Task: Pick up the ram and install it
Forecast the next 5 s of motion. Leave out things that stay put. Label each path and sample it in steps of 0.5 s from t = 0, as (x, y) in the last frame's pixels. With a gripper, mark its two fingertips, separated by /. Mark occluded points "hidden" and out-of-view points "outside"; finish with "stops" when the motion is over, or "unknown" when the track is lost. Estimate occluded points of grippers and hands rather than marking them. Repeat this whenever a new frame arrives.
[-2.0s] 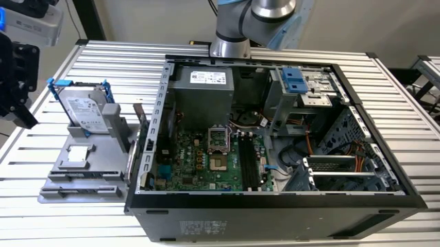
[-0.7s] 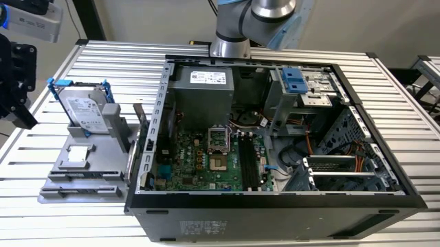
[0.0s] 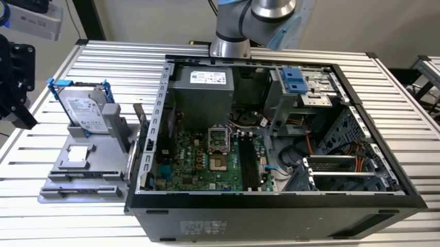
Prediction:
gripper: (29, 124)/(29, 124) (29, 124)/(29, 124) (29, 125)/(29, 125) (29, 125)/(29, 125) (29, 125)/(29, 125) (29, 125)/(29, 125) (37, 97)/(8, 144) (36, 97)/(9, 144) stops

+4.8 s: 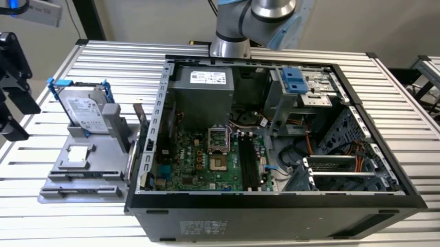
gripper: (34, 97)/(12, 144) (33, 97)/(13, 144) (33, 97)/(14, 144) (34, 99)/(16, 146) (38, 103)/(21, 150) (41, 107)/(25, 152) (44, 109)/(28, 155) (50, 113)/(28, 159) (54, 116)/(27, 161) stops

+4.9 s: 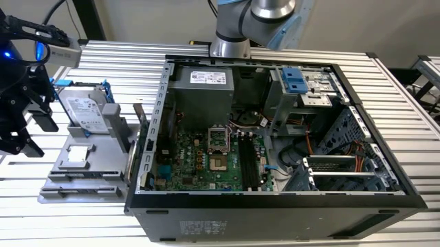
gripper: (54, 116)/(27, 162) (54, 116)/(27, 162) (54, 117)/(27, 162) (54, 117)/(27, 163) (54, 118)/(26, 163) (54, 118)/(26, 163) (55, 120)/(28, 165) (58, 124)/(31, 169) (60, 124)/(36, 169) (62, 128)/(39, 172) (64, 131)/(42, 175)

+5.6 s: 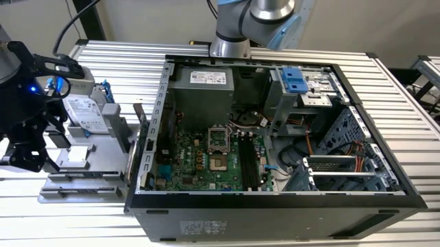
gripper: (66, 133)/(45, 177) (66, 134)/(45, 178) (66, 134)/(46, 178) (67, 136)/(47, 179) (68, 137)/(48, 181) (69, 139)/(49, 182) (70, 140)/(50, 184) (71, 142)/(51, 185) stops

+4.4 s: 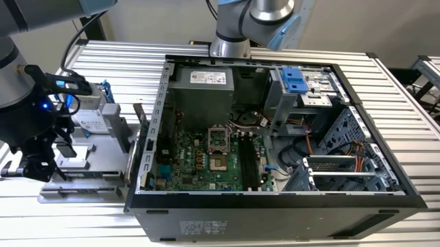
gripper: (72, 144)/(53, 186) (72, 145)/(53, 187) (74, 146)/(55, 189) (75, 149)/(57, 191) (77, 152)/(60, 193) (81, 154)/(63, 196) (84, 157)/(67, 198) (86, 160)/(69, 200) (88, 162)/(71, 202) (89, 164)/(72, 204) (90, 165)/(73, 205)

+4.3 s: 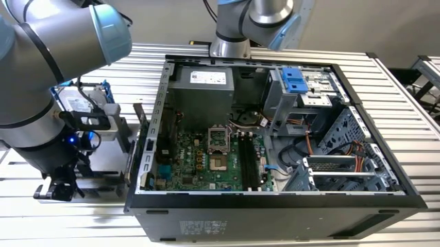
gripper: (89, 163)/(72, 204) (90, 165)/(73, 205) (90, 165)/(73, 205) (89, 167)/(72, 208) (89, 169)/(72, 210) (83, 192)/(83, 192) (83, 193)/(83, 193) (82, 194)/(82, 194) (82, 194)/(82, 194) (82, 194)/(82, 194) (77, 190)/(77, 190)

